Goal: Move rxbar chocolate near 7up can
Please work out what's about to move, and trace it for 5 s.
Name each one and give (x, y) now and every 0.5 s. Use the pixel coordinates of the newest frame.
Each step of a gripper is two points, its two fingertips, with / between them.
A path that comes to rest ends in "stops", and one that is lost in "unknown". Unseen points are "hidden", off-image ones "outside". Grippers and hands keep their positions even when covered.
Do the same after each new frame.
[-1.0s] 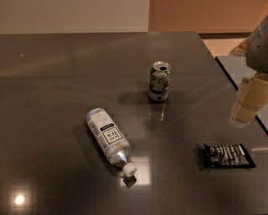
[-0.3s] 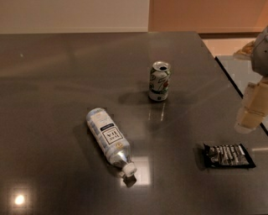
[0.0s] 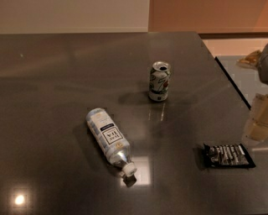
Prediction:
black chocolate rxbar: (229, 156) (229, 156) (229, 156) (229, 156) (229, 156) (229, 157) (230, 158) (230, 159) (229, 152) (215, 137) (200, 122)
robot gripper: (238, 63)/(249, 143) (233, 82)/(253, 164) (227, 102)/(251, 182) (224, 111)/(247, 190) (223, 118)/(246, 196) (223, 125)/(243, 196) (222, 135)/(235, 185) (222, 144)/(228, 173) (219, 144)/(222, 159) (206, 131)/(207, 143) (192, 118)/(193, 126)

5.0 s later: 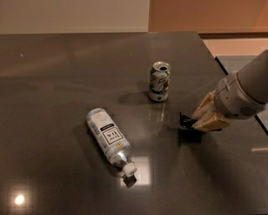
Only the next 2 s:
black chocolate rxbar: (200, 122) (190, 111) (185, 106) (182, 105) (178, 112)
robot gripper: (192, 118)/(193, 126) (182, 106)/(183, 115) (178, 101)/(179, 110) (175, 97)/(177, 109) (174, 92)/(177, 115)

